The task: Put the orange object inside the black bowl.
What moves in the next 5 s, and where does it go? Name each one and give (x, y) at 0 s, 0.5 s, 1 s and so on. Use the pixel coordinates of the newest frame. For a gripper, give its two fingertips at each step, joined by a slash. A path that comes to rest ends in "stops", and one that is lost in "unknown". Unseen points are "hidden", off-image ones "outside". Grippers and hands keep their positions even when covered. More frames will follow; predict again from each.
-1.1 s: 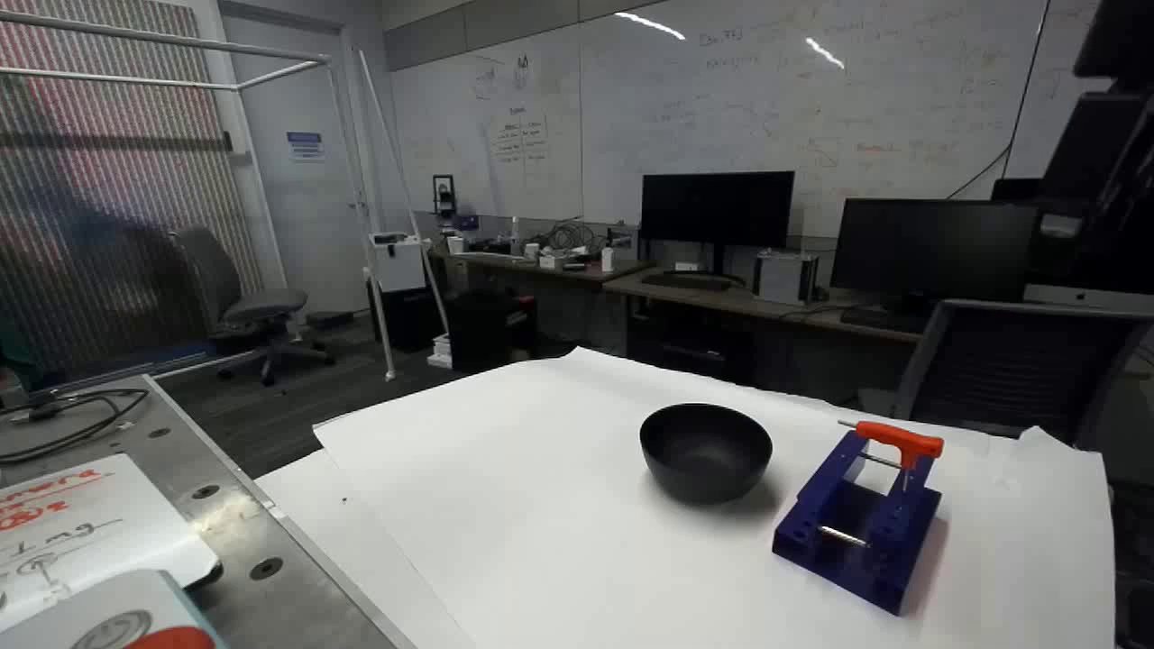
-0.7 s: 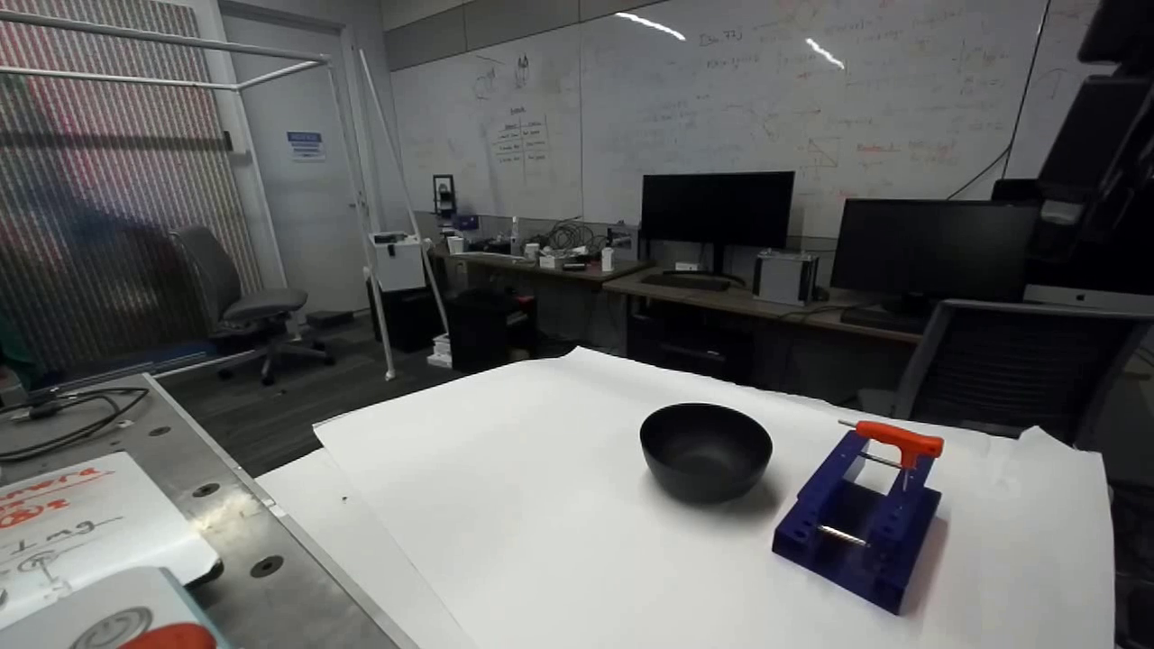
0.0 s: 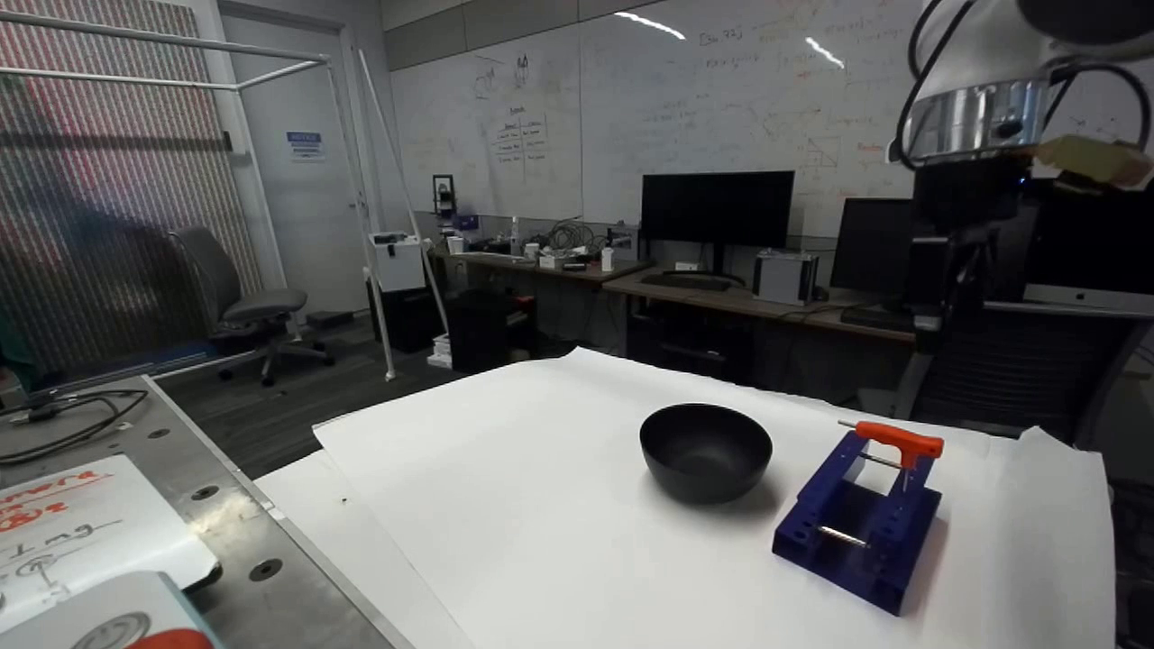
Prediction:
orange T-handle hex key: (898, 458) (898, 458) (898, 458) (902, 455) (887, 409) (862, 340) (814, 301) (754, 355) (725, 400) (725, 423) (724, 432)
blue tool holder: (858, 521) (858, 521) (858, 521) (860, 520) (843, 508) (817, 492) stops
black robot gripper: (925, 352)/(929, 335) (903, 411)/(912, 403) (902, 442)/(912, 443) (908, 448)/(914, 456) (893, 403)/(898, 411) (867, 331)/(871, 338) (818, 292)/(819, 299) (762, 345)/(760, 352) (726, 383)/(739, 396) (709, 396)/(751, 420) (718, 369)/(772, 395)

